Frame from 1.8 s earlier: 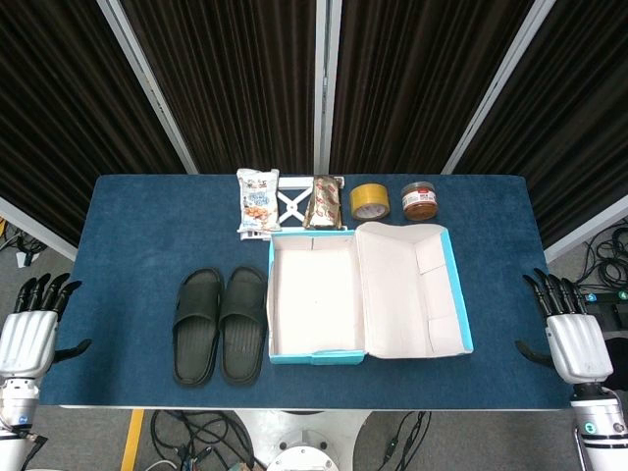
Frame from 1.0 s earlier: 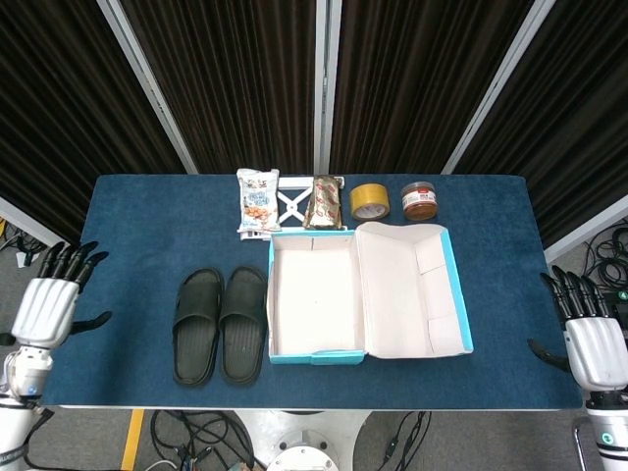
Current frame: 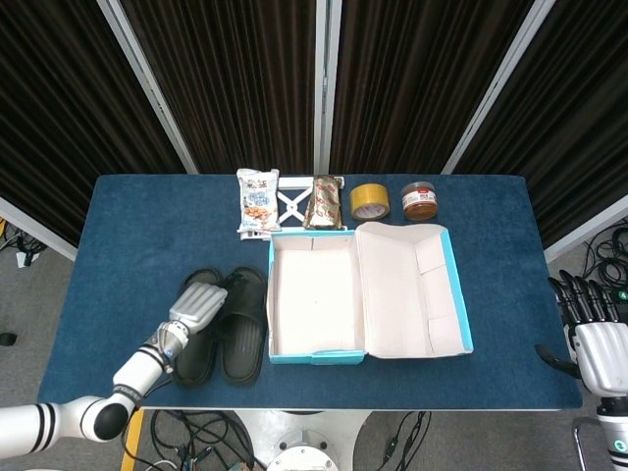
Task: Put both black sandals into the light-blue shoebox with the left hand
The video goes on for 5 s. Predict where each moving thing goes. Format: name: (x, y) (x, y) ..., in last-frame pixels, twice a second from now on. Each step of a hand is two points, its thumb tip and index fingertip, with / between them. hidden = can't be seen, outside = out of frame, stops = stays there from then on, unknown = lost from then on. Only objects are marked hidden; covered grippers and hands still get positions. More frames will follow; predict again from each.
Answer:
black sandal: (242, 325) (242, 325) (228, 326) (215, 314) (235, 291) (303, 288) (319, 272) (325, 277) (331, 288) (332, 298) (333, 300)
black sandal: (197, 326) (197, 326) (188, 325) (182, 324) stops
left robot hand: (224, 316)/(243, 279) (232, 316)/(251, 285) (219, 309)/(236, 278) (204, 295)/(218, 261) (219, 276)/(230, 233) (284, 273)/(295, 227) (301, 264)/(311, 219) (308, 272)/(318, 227) (315, 283)/(323, 240) (319, 290)/(322, 248) (319, 291)/(329, 236)
right robot hand: (536, 345)/(548, 278) (538, 345)/(551, 279) (538, 344)/(552, 277) (537, 342)/(551, 275) (537, 341)/(551, 274) (542, 341)/(555, 273) (546, 343)/(560, 275) (547, 345)/(562, 276) stops

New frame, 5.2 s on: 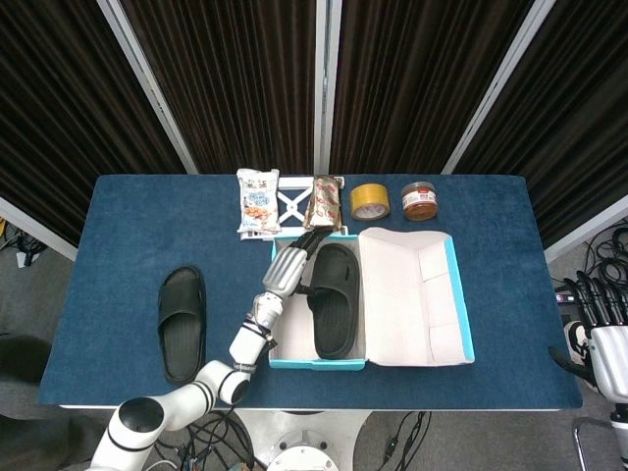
black sandal: (182, 324) (182, 324) (182, 324) (182, 324) (182, 324) (182, 324) (182, 324) (182, 326) (189, 302) (240, 275) (286, 278)
left robot hand: (318, 291)/(333, 230) (318, 295)/(341, 234) (318, 332)/(351, 273) (320, 340)/(353, 288) (320, 339)/(354, 284) (231, 296)/(247, 234) (173, 316)/(187, 264) (171, 314)/(185, 275) (174, 296)/(186, 253) (220, 276)/(223, 225) (263, 282)/(274, 228)

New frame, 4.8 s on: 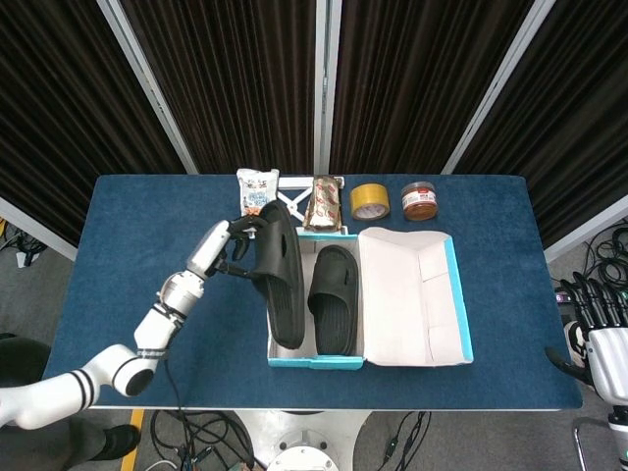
black sandal: (280, 274) (293, 283) (295, 295) (297, 306) stops
light-blue shoebox: (368, 299) (368, 299) (366, 301) (365, 303) (364, 305) (367, 311) stops
left robot hand: (255, 276)/(265, 222) (273, 289)/(283, 236) (277, 297)/(287, 248) (280, 304)/(289, 259) (281, 310)/(296, 258) (280, 313)/(298, 254) (267, 314)/(293, 261) (277, 323)/(298, 271) (280, 324)/(299, 274) (265, 316)/(281, 261) (177, 278)/(178, 220)
right robot hand: (545, 347)/(560, 280) (546, 348)/(563, 281) (547, 349)/(564, 281) (547, 349)/(564, 282) (548, 350)/(566, 283) (549, 351)/(568, 285) (550, 352)/(570, 285) (550, 351)/(569, 285) (551, 351)/(572, 286) (554, 352)/(576, 286) (548, 350)/(569, 285)

